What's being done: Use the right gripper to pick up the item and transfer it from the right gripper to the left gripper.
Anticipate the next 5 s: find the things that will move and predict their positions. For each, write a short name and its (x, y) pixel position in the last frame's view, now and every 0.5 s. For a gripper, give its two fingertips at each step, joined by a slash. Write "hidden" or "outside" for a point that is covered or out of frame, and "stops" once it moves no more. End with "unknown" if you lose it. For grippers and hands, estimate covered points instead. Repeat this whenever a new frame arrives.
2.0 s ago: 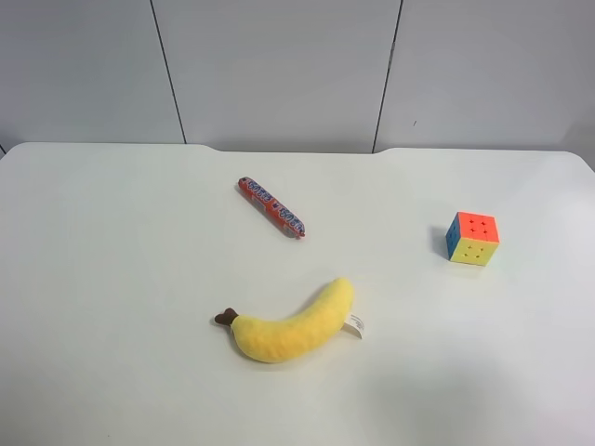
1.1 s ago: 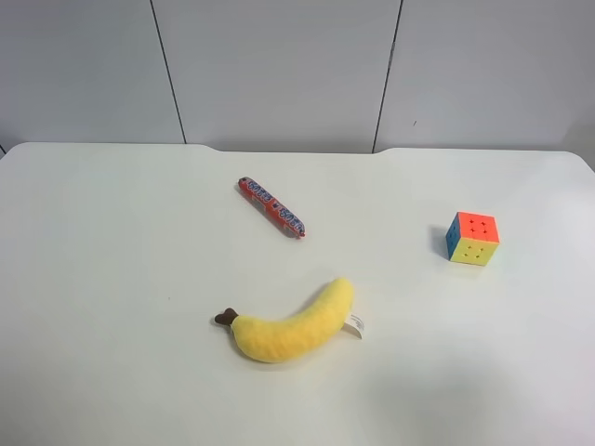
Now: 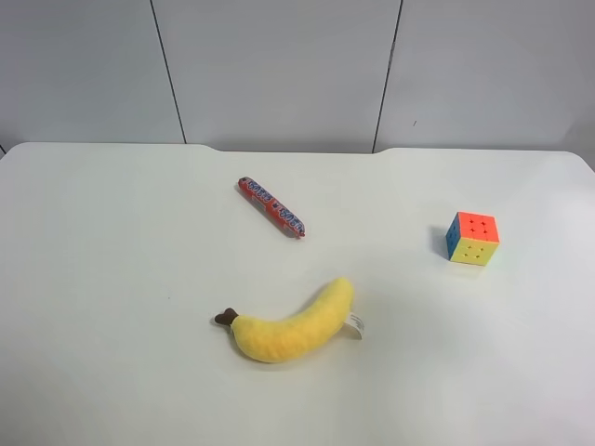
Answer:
multicolored puzzle cube: (472, 239) (472, 239) (472, 239) (472, 239) (472, 239) (472, 239) (472, 238) (473, 238) (473, 237) (472, 197) (460, 164)
right gripper: outside (542, 199)/(593, 208) (503, 198)/(586, 205) (477, 210)/(565, 220) (453, 225)/(529, 239) (437, 232)/(507, 248) (440, 234)/(503, 248) (447, 235)/(501, 244) (454, 235)/(498, 241) (452, 200)/(502, 197) (443, 171)/(488, 157)

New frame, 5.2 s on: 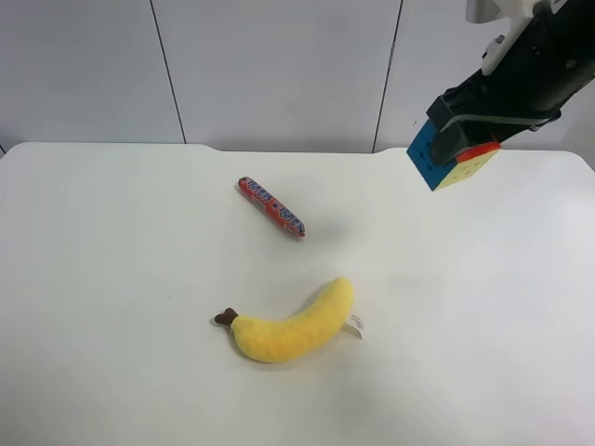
multicolored puzzle cube: (452, 152) (378, 181) (304, 210) (230, 239) (188, 248) (167, 241) (161, 233) (148, 220) (147, 218) (146, 215) (144, 211)
right gripper: (436, 162)/(478, 142) (366, 200)/(400, 163) (296, 239)/(322, 184) (226, 277)/(244, 205) (183, 293)/(205, 207) (161, 286)/(185, 197) (154, 278)/(179, 189) (140, 264)/(168, 174) (139, 262)/(166, 173) (137, 258)/(165, 169) (134, 255)/(163, 165)
left gripper: outside outside outside (67, 275)/(11, 288) (106, 222)/(52, 251) (139, 211)/(86, 248) (151, 205)/(99, 246) (153, 201)/(101, 244) (167, 187)/(113, 237) (169, 193)/(115, 244) (192, 195)/(133, 239)

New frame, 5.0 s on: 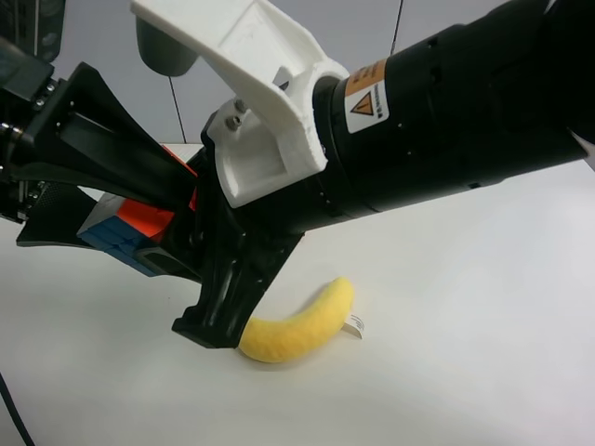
multicolored puzzle cube: (144, 211) (148, 214) (152, 217) (154, 219) (154, 219) (154, 220) (149, 224) (150, 223) (150, 220) (151, 213) (153, 206)
right gripper: (134, 255)/(163, 165) (128, 267)/(171, 162) (122, 279)/(180, 160) (174, 305)/(232, 169) (301, 350)/(338, 193) (435, 394)/(451, 216) (593, 409)/(590, 210) outside outside outside outside
left gripper: (192, 195)/(133, 239) (186, 201)/(133, 236) (181, 207)/(133, 232) (178, 210)/(133, 230) (178, 210)/(133, 230) (177, 211)/(133, 231) (173, 219)/(128, 235) (173, 218)/(128, 234) (174, 215)/(129, 231) (175, 209)/(131, 224) (177, 202)/(132, 217)

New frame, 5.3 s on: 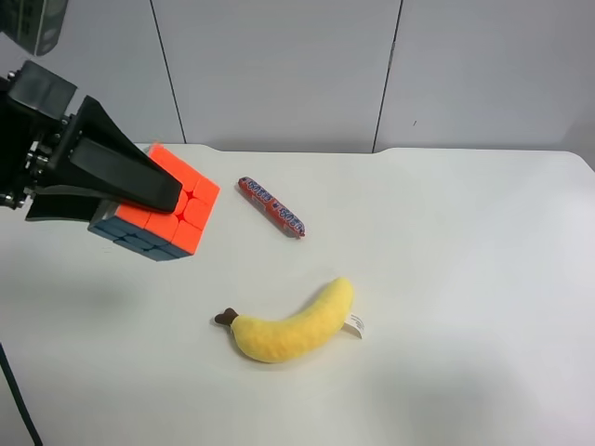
multicolored puzzle cube: (153, 203) (112, 207) (105, 212) (106, 219) (101, 230) stops
left gripper: (178, 199)/(133, 214) (136, 209)/(97, 211) (128, 216)/(90, 210) (127, 222)/(87, 216) (123, 233)/(77, 230) (135, 233)/(74, 233) (113, 207)/(36, 203) (8, 116)/(1, 113) outside outside outside

